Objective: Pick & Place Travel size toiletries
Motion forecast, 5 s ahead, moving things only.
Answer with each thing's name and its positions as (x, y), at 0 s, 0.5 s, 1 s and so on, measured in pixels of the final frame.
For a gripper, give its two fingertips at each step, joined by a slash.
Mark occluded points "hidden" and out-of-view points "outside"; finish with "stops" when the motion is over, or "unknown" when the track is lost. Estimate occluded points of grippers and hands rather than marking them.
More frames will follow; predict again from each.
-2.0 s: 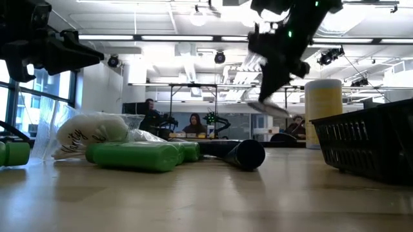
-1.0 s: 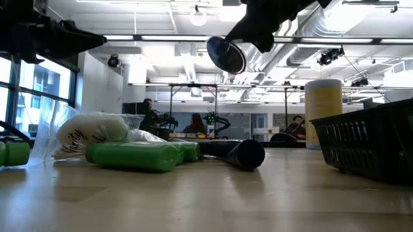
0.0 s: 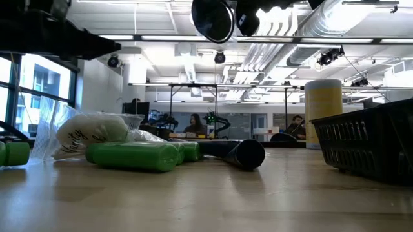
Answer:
round compact mirror: (213, 19) (215, 14) (217, 13) (219, 11) (221, 10) (216, 15) (203, 27) stops
robot's left gripper: (121, 48)/(115, 46) (149, 45)/(144, 42) (196, 37)/(191, 34) (207, 23)/(198, 20) (203, 30)/(192, 28) (205, 18)/(195, 17) (204, 29)/(194, 28) (205, 31)/(196, 30) (203, 31)/(199, 31) stops
robot's right gripper: outside outside outside outside outside (220, 4)/(220, 4) (210, 9)/(210, 9) (211, 10)/(211, 10) (210, 10)/(210, 10) (210, 11)/(209, 12) (216, 2)/(210, 17)

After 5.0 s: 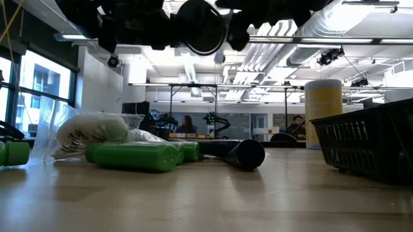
round compact mirror: (201, 28) (187, 52) (164, 83) (147, 105) (140, 115) hidden hidden hidden hidden hidden hidden
robot's left gripper: (200, 33)/(198, 32) (192, 44)/(191, 44) (161, 91)/(160, 92) (139, 108)/(139, 109) (136, 118)/(136, 119) (144, 106)/(145, 109) (160, 83)/(160, 84) (179, 68)/(176, 70) (179, 57)/(177, 59) (180, 50)/(180, 50) (145, 45)/(145, 45)
robot's right gripper: (216, 2)/(210, 17) outside outside outside outside outside outside outside outside/(247, 5) (242, 10)/(240, 17) (236, 21)/(236, 26)

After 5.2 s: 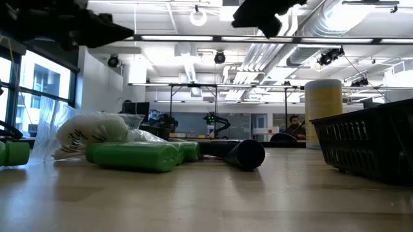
dark navy tube: (223, 148) (223, 148) (223, 148) (223, 148) (223, 148) (223, 149) (223, 149) (223, 150) (223, 150) (231, 131) (251, 85)
robot's left gripper: (133, 35)/(133, 35) (120, 37)/(120, 37) (118, 42)/(118, 42) stops
robot's right gripper: (231, 22)/(231, 28) (225, 90)/(225, 94) (228, 102)/(228, 111) (228, 138)/(229, 141) (230, 149)/(230, 151) (230, 155)/(231, 157) (226, 152)/(226, 154) (226, 152)/(226, 154) (226, 152)/(226, 154) (234, 150)/(233, 151) (255, 92)/(252, 98)

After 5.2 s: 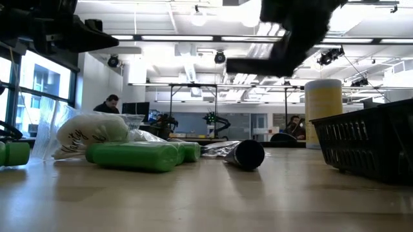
dark navy tube: (259, 67) (316, 37) (353, 68) (376, 87) hidden hidden hidden hidden hidden hidden hidden
robot's left gripper: (118, 45)/(118, 45) (118, 44)/(118, 44) (118, 44)/(118, 44) (119, 46)/(119, 46) (119, 47)/(119, 47) (119, 47)/(119, 47) (118, 49)/(118, 49) (117, 50)/(117, 50) (117, 46)/(117, 46) (126, 47)/(126, 47) (88, 67)/(88, 67)
robot's right gripper: (282, 64)/(277, 72) (343, 38)/(333, 48) (394, 75)/(380, 86) outside outside (395, 67)/(381, 81) (296, 41)/(294, 46) (259, 27)/(259, 31) (239, 50)/(240, 52) (236, 48)/(237, 50) (235, 52)/(236, 53)

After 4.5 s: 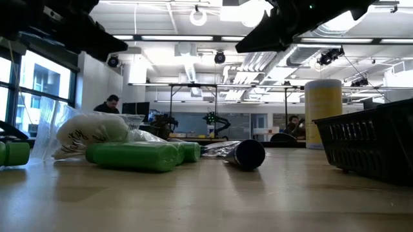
robot's left gripper: (126, 47)/(126, 47) (88, 67)/(88, 67) (17, 85)/(17, 85) (36, 85)/(36, 85) (27, 95)/(27, 95) (2, 103)/(0, 102) (7, 117)/outside (44, 113)/(37, 99) (26, 141)/(20, 135) (17, 151)/(13, 146) outside

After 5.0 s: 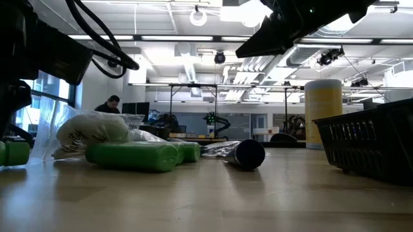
small green bottle: (12, 154) (12, 154) (12, 154) (12, 154) (13, 153) (12, 153) (21, 117) (57, 58) (131, 12) hidden hidden
robot's left gripper: outside outside outside outside outside outside outside (66, 72)/(59, 52) (147, 15)/outside outside outside
robot's right gripper: (236, 54)/(236, 55) (236, 54)/(237, 55) (236, 55)/(237, 56) (236, 55)/(237, 56) (236, 55)/(237, 56) (236, 55)/(237, 56) (236, 55)/(237, 56) (233, 47)/(233, 48) (225, 19)/(225, 21) outside outside

